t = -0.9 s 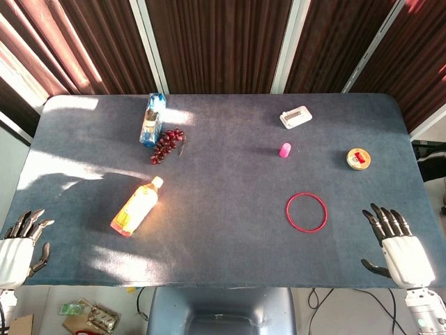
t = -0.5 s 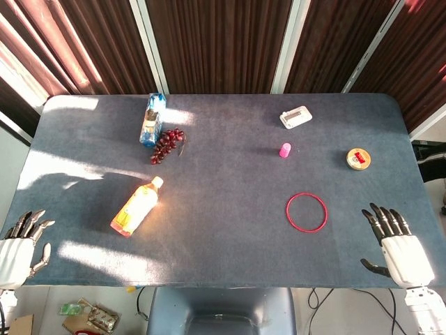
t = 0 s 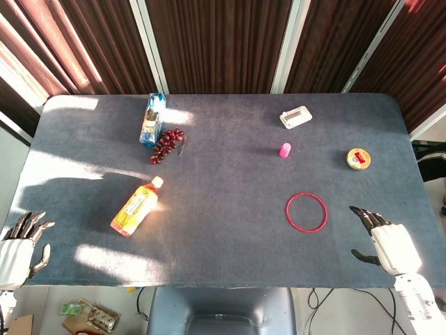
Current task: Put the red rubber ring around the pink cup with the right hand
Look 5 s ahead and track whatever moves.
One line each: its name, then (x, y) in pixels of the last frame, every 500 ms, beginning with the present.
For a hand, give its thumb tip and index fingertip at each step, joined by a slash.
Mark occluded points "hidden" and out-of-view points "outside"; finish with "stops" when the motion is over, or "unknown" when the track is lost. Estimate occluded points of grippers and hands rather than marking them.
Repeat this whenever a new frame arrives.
red rubber ring: (307, 212) (307, 212) (307, 212) (307, 212) (307, 212) (307, 213) (313, 211) (316, 205) (316, 184) (313, 154) (306, 142)
right robot hand: (352, 251)/(350, 207) (333, 233)/(331, 219) (326, 233)/(323, 223) (323, 234)/(321, 226) (321, 232)/(319, 227) (321, 231)/(319, 227) (322, 230)/(321, 227) (323, 224)/(322, 221) (323, 201)/(323, 198) (319, 170)/(319, 167) (310, 157)/(310, 154)

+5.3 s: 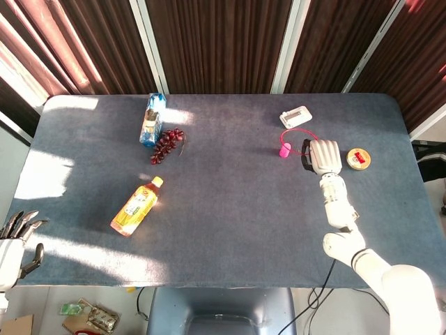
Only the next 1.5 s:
red rubber ring: (300, 142) (289, 148) (288, 152) (287, 154)
right robot hand: (303, 156)/(304, 154) (293, 162)/(293, 159) (291, 167)/(291, 161) (291, 172)/(289, 154)

